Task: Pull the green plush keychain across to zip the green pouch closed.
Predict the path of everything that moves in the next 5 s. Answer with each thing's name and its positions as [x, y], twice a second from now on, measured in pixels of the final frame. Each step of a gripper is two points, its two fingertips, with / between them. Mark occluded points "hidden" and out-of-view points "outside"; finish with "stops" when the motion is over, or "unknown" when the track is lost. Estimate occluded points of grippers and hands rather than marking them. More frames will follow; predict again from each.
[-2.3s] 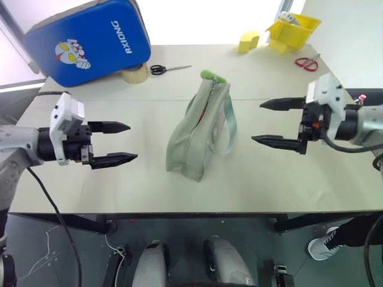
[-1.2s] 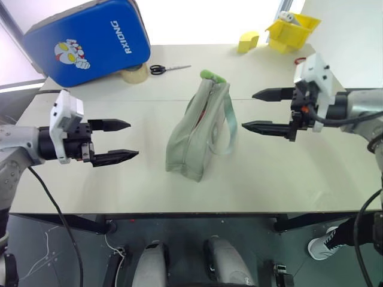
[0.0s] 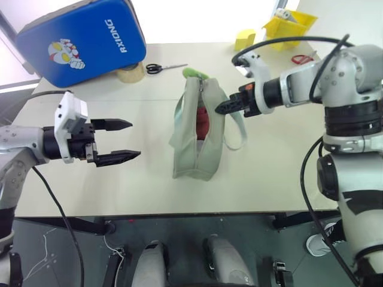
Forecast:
green zippered pouch: [199, 128] [206, 125] [208, 124] [208, 124] [207, 124] [204, 124] [210, 131] [214, 146] [215, 154] [218, 155] [219, 155]
green plush keychain: [195, 74] [184, 74] [178, 75] [177, 75] [176, 76] [165, 75] [157, 96] [155, 129] [154, 145] [156, 148] [157, 148]
left gripper: [133, 125]/[141, 152] [134, 126]/[142, 153] [134, 117]/[142, 146] [132, 101]/[137, 132] [125, 84]/[131, 115] [121, 75]/[129, 106] [123, 80]/[130, 111] [127, 83]/[133, 113] [131, 85]/[137, 115] [134, 87]/[138, 117] [137, 90]/[141, 120]
right gripper: [217, 111]/[215, 109] [218, 100]/[224, 88] [205, 101]/[211, 90] [186, 111]/[184, 109] [189, 112]/[187, 109] [205, 101]/[203, 105] [218, 102]/[218, 110] [222, 126]/[222, 133] [223, 142]/[223, 148] [225, 143]/[226, 149] [235, 126]/[242, 151]

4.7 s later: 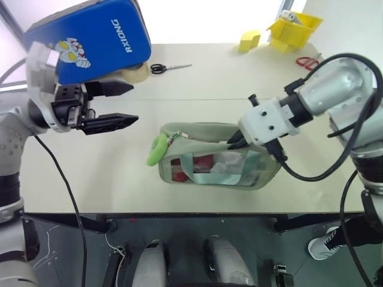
green zippered pouch: [220, 155] [219, 154] [216, 154] [213, 153] [212, 152] [211, 151] [211, 151] [210, 151] [210, 151] [212, 152] [215, 152]
green plush keychain: [158, 149] [156, 148] [154, 148] [151, 148] [161, 141] [177, 131] [187, 123] [189, 126] [189, 127] [190, 128] [193, 128]
left gripper: [134, 87]/[139, 117] [139, 92]/[142, 122] [142, 110]/[143, 140] [144, 132]/[145, 163] [158, 138]/[157, 165] [174, 129]/[171, 149] [186, 118]/[184, 142] [164, 106]/[163, 139] [163, 141]/[165, 149] stops
right gripper: [227, 142]/[227, 149] [240, 115]/[252, 153] [258, 126]/[263, 152] [260, 140]/[259, 150] [261, 143]/[258, 150] [260, 142]/[257, 150] [260, 142]/[257, 149] [259, 141]/[256, 149] [259, 141]/[255, 149] [242, 134]/[240, 151] [198, 119]/[201, 141]

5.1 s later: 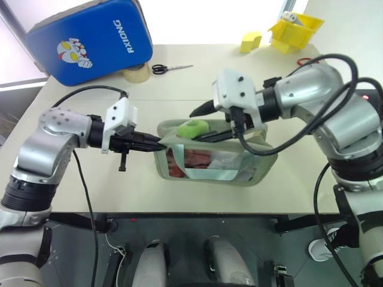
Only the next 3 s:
green plush keychain: [193, 129] [243, 98] [299, 142] [288, 149] hidden hidden hidden
left gripper: [166, 142]/[168, 148] [167, 142]/[169, 148] [169, 145]/[171, 151] [165, 144]/[167, 150] [164, 141]/[167, 149] [152, 127]/[156, 146] [134, 114]/[139, 144]
right gripper: [189, 116]/[193, 139] [245, 97]/[244, 105] [296, 138]/[295, 143] [281, 144]/[279, 151] [284, 129]/[276, 144] [292, 109]/[277, 137] [274, 106]/[263, 138]

